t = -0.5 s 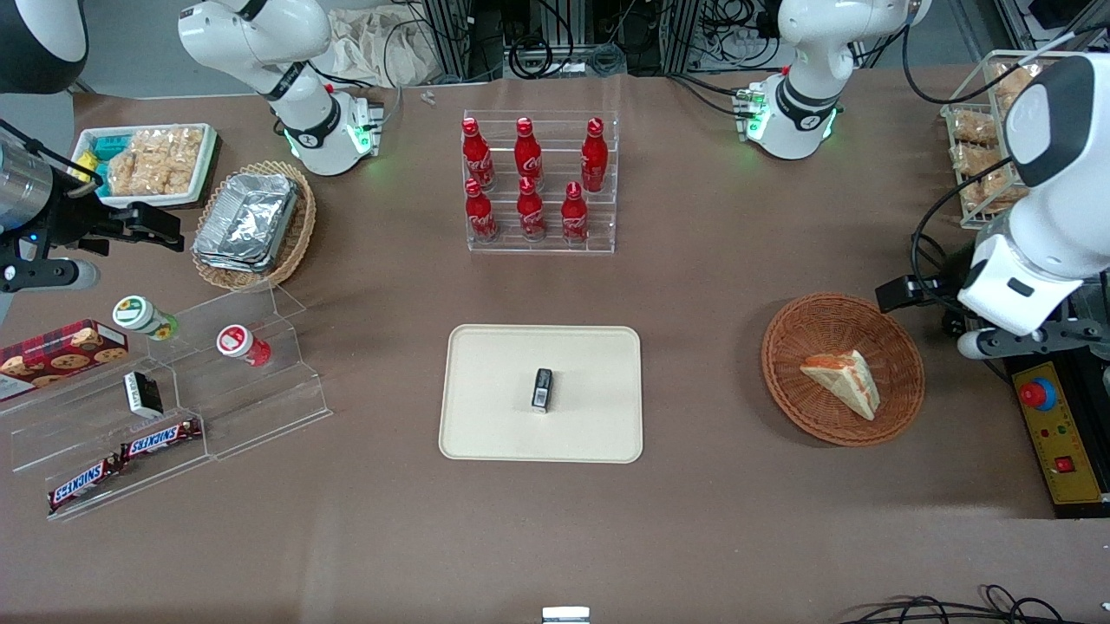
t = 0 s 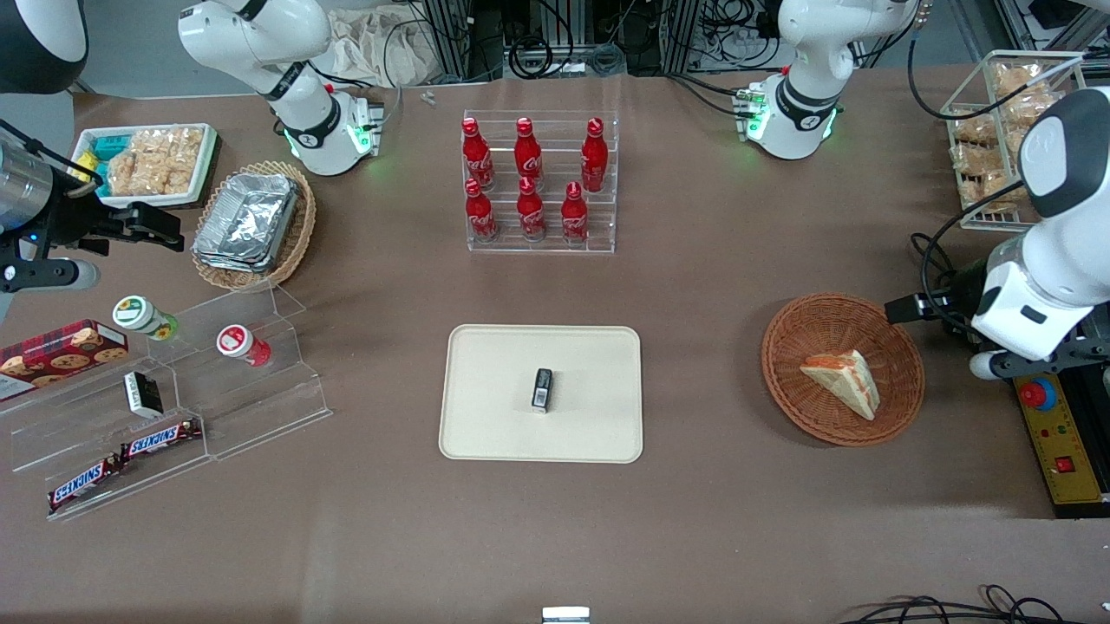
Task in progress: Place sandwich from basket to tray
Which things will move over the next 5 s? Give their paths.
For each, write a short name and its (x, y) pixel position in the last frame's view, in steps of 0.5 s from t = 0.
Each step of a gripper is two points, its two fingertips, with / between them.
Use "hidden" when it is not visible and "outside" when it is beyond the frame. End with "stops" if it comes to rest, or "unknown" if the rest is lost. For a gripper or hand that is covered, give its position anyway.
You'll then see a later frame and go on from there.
triangular sandwich: (843, 380) (843, 380) (843, 380) (843, 380) (843, 380) (845, 387) (849, 391) (830, 377) (728, 381) hidden (617, 401)
gripper: (891, 329)/(952, 317) (881, 362)/(920, 329) (857, 373)/(888, 341) (848, 382)/(875, 349) (840, 389)/(865, 356) (843, 385)/(854, 369) (853, 387)/(860, 379) (835, 366)/(844, 361) (718, 369)/(727, 366) (631, 382)/(640, 381) (613, 388)/(621, 388)

